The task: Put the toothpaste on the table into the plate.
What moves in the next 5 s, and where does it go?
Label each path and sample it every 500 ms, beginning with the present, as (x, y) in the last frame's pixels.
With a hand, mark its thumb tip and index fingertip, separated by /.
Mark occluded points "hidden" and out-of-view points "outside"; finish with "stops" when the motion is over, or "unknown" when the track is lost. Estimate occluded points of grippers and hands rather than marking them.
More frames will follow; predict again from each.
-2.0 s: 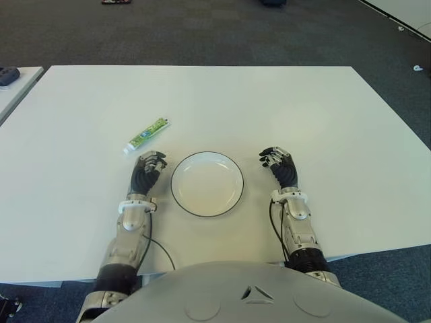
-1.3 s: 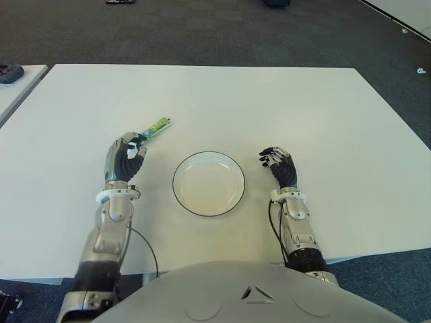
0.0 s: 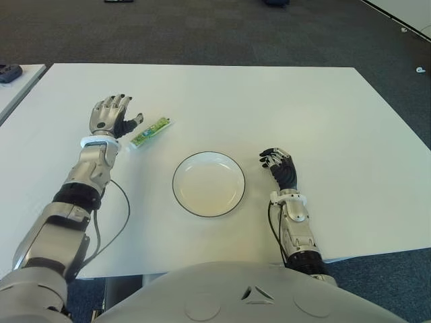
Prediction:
green toothpaste tube: (147, 135) (147, 135) (151, 136) (155, 137) (160, 140) (162, 141) (162, 141) (162, 140) (162, 139) (154, 139) (150, 139)
left robot hand: (141, 114)/(131, 98) (151, 127)/(143, 111) (154, 135)/(149, 120) (158, 144)/(154, 129) (159, 148)/(156, 132) (163, 149)/(158, 133) (168, 148)/(160, 133) (169, 146)/(162, 132) (170, 146)/(164, 132) (163, 142)/(163, 131) (161, 140)/(162, 132)

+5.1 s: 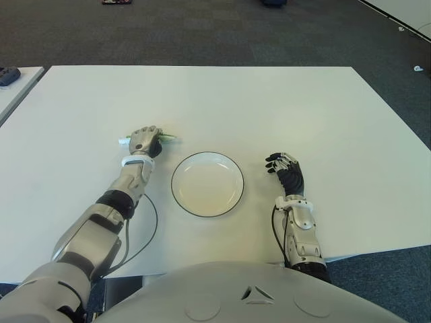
green toothpaste tube: (149, 139) (149, 139) (148, 140) (147, 143) (150, 146) (150, 146) (150, 146) (150, 146) (150, 146) (147, 146) (141, 147)
left robot hand: (160, 140)/(162, 132) (160, 140)/(161, 132) (158, 139)/(160, 132) (154, 132)/(158, 129) (156, 115)/(163, 111) (169, 112)/(178, 109) (183, 125)/(193, 123) (173, 133)/(180, 130) (153, 142)/(157, 129) (144, 147)/(146, 134) (138, 152)/(143, 138)

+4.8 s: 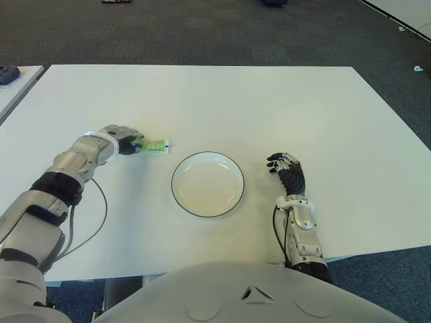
green toothpaste tube: (142, 145) (140, 148) (140, 151) (141, 153) (141, 153) (142, 150) (141, 144) (143, 143) (142, 143) (141, 140) (140, 132)
left robot hand: (139, 149)/(143, 137) (137, 156)/(142, 140) (137, 161)/(144, 143) (138, 164)/(145, 145) (139, 164)/(147, 145) (143, 159)/(149, 143) (143, 151)/(150, 143) (145, 151)/(150, 143) (145, 150)/(151, 143) (145, 146)/(152, 139) (147, 138)/(152, 131)

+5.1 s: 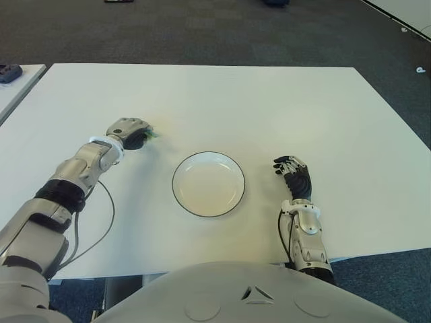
green toothpaste tube: (140, 131) (142, 117) (153, 100) (188, 112) (210, 139) (213, 171) (214, 170) (215, 171) (218, 176) (216, 180) (213, 181)
left robot hand: (147, 136)/(152, 130) (148, 123)/(156, 116) (158, 108)/(166, 99) (187, 122)/(200, 114) (205, 148)/(219, 140) (211, 176)/(221, 172) (210, 174)/(221, 170) (212, 176)/(223, 172) (216, 178)/(228, 171) (214, 187)/(233, 161) (216, 186)/(236, 152)

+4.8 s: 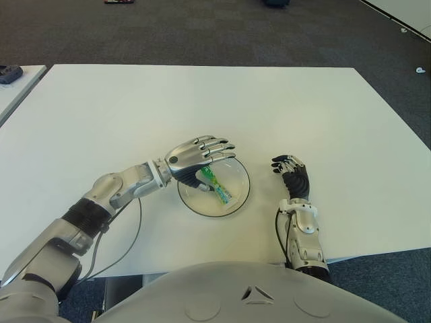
left robot hand: (214, 189)/(236, 155) (218, 182)/(236, 148) (217, 165)/(226, 124) (200, 139)/(202, 120) (184, 125)/(186, 118) (172, 132)/(177, 124) (164, 141)/(169, 134) (163, 146)/(166, 139) (161, 151)/(164, 143) stops
right robot hand: (279, 164)/(272, 160) (278, 164)/(271, 159) (278, 164)/(271, 159) (278, 164)/(271, 160) (279, 163)/(271, 160) (279, 162)/(271, 158) (278, 160)/(271, 156) (279, 158)/(271, 155) (279, 157)/(271, 153) (279, 158)/(271, 155) (271, 156)/(263, 153)

